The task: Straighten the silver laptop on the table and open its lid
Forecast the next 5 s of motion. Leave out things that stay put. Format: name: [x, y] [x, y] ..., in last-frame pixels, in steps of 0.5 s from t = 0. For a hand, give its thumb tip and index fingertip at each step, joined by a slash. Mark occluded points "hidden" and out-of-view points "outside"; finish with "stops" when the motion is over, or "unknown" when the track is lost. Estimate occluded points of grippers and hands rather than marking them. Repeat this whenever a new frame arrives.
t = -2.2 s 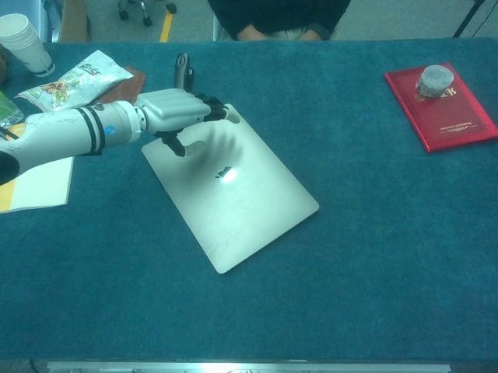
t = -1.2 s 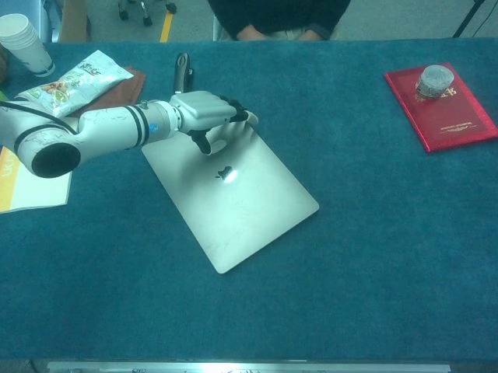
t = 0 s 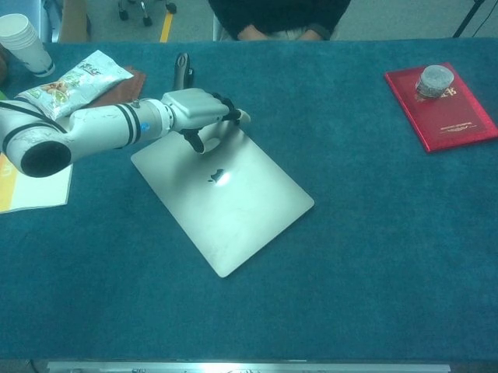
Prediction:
silver laptop: [221, 187] [205, 201] [202, 202] [202, 202] [202, 202] [201, 202] [200, 203] [200, 203] [198, 203] [193, 205] [188, 207]
left robot hand: [219, 141]/[248, 121] [207, 139]/[237, 117] [196, 136]/[226, 116] [200, 136]/[230, 114] [201, 138]/[229, 118] [187, 134]/[216, 113] [184, 134]/[213, 111] [194, 137]/[222, 115] [190, 138]/[217, 117] [177, 138]/[203, 116] [160, 138]/[185, 114]

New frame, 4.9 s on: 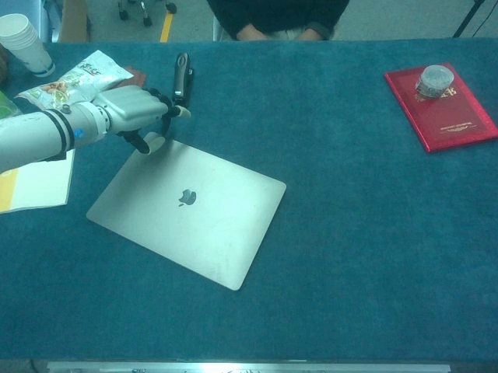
left robot hand: [163, 139]/[189, 116] [146, 132]/[170, 106] [117, 132]/[141, 96] [74, 159]/[107, 110] [54, 203]/[100, 150] [71, 243]/[121, 194] [108, 265]/[156, 217] [146, 273]/[192, 225] [173, 271]/[215, 222] [180, 270]/[221, 221] [181, 274]/[223, 225]

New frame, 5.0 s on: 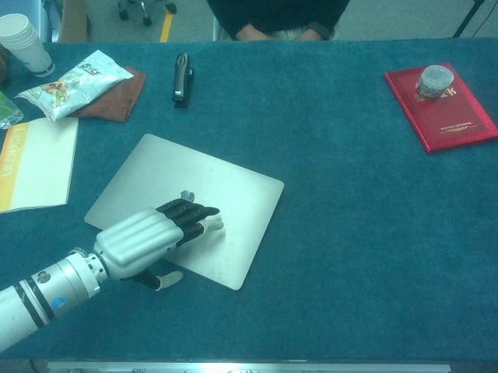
silver laptop: [187, 207] [187, 207] [190, 207] [196, 202] [201, 199] [202, 190] [205, 186] [210, 183] stops
left robot hand: [181, 274]/[223, 225] [188, 276]/[230, 228] [205, 275]/[247, 228] [220, 269]/[261, 221] [232, 264]/[272, 215] [239, 250]/[277, 201] [250, 243]/[286, 196] [258, 233]/[296, 184] [241, 229]/[282, 182] [190, 187]/[227, 131] [114, 134]/[134, 61]

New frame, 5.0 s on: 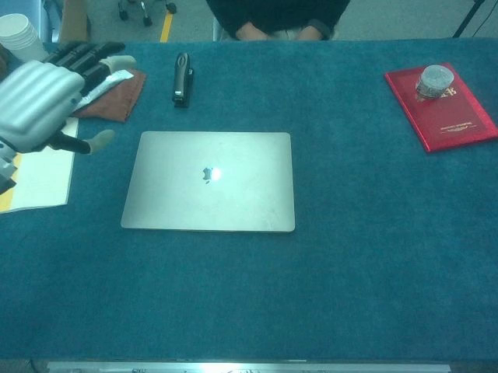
silver laptop: [209, 182] [209, 182] [209, 182] [209, 182] [209, 182] [209, 182] [209, 182] [209, 182] [209, 181] [209, 178] [209, 169]
left robot hand: [114, 134]/[134, 61] [25, 128]/[34, 51] outside outside outside outside outside outside outside outside outside
right robot hand: outside outside [398, 183]/[379, 79] [360, 199]/[332, 100] [306, 219]/[265, 128] [259, 233]/[212, 154] [224, 236]/[179, 169] [207, 234]/[162, 171] [203, 235]/[157, 170] [200, 229]/[158, 167] [197, 212]/[156, 159]
human hand on the left: [271, 40]/[266, 50] [261, 24]/[258, 32] [257, 15]/[252, 21] [258, 11]/[251, 18] [248, 23]/[244, 30] [234, 32]/[233, 39] [209, 39]/[206, 48] outside outside outside outside
human hand on the right: [295, 42]/[299, 51] [309, 13]/[307, 23] [313, 9]/[315, 14] [316, 11]/[320, 15] [312, 10]/[311, 22] [312, 16]/[308, 29] [338, 27]/[337, 35] [353, 30]/[356, 38] outside outside outside

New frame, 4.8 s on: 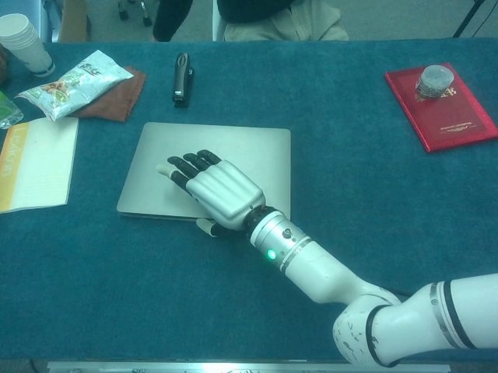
silver laptop: [209, 173] [210, 162] [210, 151] [209, 148] [209, 147] [210, 146] [210, 146] [212, 147] [212, 148] [213, 147] [213, 140]
left robot hand: outside outside outside outside outside [42, 221]/[77, 165] [81, 229]/[121, 178] [104, 231]/[143, 184] [112, 235]/[149, 191] [114, 239]/[151, 196] [115, 239]/[152, 197]
right robot hand: [198, 221]/[157, 167] [197, 198]/[155, 148] [196, 177]/[153, 126] [193, 162]/[148, 110] [194, 151]/[149, 97] [196, 143]/[150, 88] [198, 139]/[153, 84] [200, 136]/[153, 81] [202, 134]/[155, 78] [208, 124]/[163, 66] [223, 95]/[182, 34]

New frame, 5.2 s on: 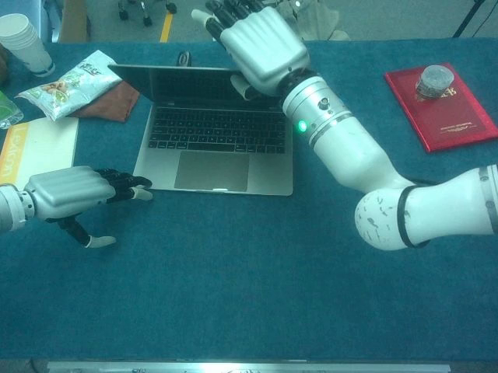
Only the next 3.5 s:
silver laptop: [212, 130] [212, 112] [214, 99] stops
left robot hand: [115, 239]/[152, 197] [115, 239]/[152, 197] [114, 238]/[151, 195] [115, 239]/[151, 195] [103, 221]/[139, 174] [51, 168]/[81, 112] outside outside
right robot hand: [232, 78]/[193, 14] [256, 47]/[219, 0] [279, 26]/[245, 0] [297, 14]/[266, 0] [280, 19]/[253, 0] [345, 26]/[327, 0] [470, 53]/[469, 0] outside

